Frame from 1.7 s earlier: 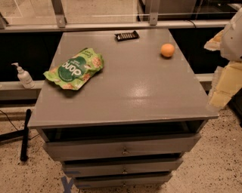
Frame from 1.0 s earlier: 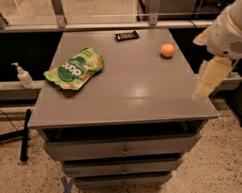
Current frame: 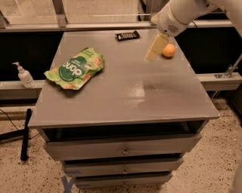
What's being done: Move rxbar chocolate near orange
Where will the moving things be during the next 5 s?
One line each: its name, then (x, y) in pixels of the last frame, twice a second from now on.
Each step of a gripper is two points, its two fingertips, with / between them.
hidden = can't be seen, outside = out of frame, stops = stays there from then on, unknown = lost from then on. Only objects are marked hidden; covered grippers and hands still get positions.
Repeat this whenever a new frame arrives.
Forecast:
robot gripper with yellow fingers: (147, 61)/(151, 21) (144, 60)/(152, 22) (140, 58)/(152, 23) (135, 55)/(152, 24) (130, 47)/(151, 20) (126, 41)/(150, 16) (123, 43)/(145, 18) (119, 45)/(140, 21) (118, 46)/(139, 22) (117, 45)/(138, 21) (116, 45)/(137, 21)

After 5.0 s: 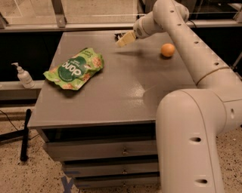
black rxbar chocolate bar: (127, 36) (127, 36) (127, 36) (127, 36) (127, 36) (127, 36) (127, 36) (127, 36) (125, 36) (120, 37) (116, 38)
robot gripper with yellow fingers: (116, 45)/(137, 21) (117, 49)/(136, 28) (118, 47)/(138, 29) (119, 44)/(141, 28) (118, 41)/(140, 26) (116, 42)/(138, 26) (116, 43)/(136, 28) (116, 44)/(135, 29) (116, 43)/(133, 30) (117, 42)/(130, 32) (118, 40)/(126, 34)

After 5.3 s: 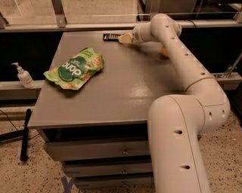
robot gripper with yellow fingers: (118, 40)/(125, 35) (119, 39)/(125, 35) (119, 39)/(125, 35) (121, 39)/(125, 35) (122, 38)/(126, 34) stops

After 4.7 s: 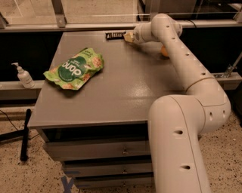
robot gripper with yellow fingers: (123, 37)/(126, 34) (123, 37)/(126, 34) (123, 37)/(126, 34) (115, 33)/(132, 22) (112, 33)/(135, 17) (112, 35)/(135, 18) (112, 40)/(135, 21) (110, 41)/(133, 24) (109, 43)/(130, 26) (112, 40)/(126, 30) (115, 38)/(124, 31)

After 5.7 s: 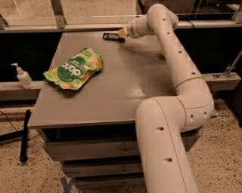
black rxbar chocolate bar: (114, 37) (114, 37) (115, 37) (116, 38) (117, 41) (118, 45) (120, 47) stops
robot gripper with yellow fingers: (118, 34)/(123, 31) (120, 38)/(124, 33) (121, 39)/(125, 34) (121, 40)/(125, 35) (116, 46)/(121, 40) (120, 50)/(125, 44) (124, 52)/(128, 46) (126, 52)/(132, 44) (124, 50)/(135, 36) (120, 50)/(138, 29) (118, 52)/(137, 30)

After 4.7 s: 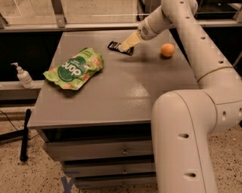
black rxbar chocolate bar: (121, 48) (121, 48) (121, 48) (120, 48) (118, 49) (116, 49) (114, 50) stops
robot gripper with yellow fingers: (119, 50)/(138, 27) (118, 53)/(136, 31) (116, 58)/(134, 36) (115, 62)/(132, 40) (115, 61)/(129, 43) (115, 60)/(125, 47) (115, 58)/(121, 51) (115, 58)/(121, 52) stops

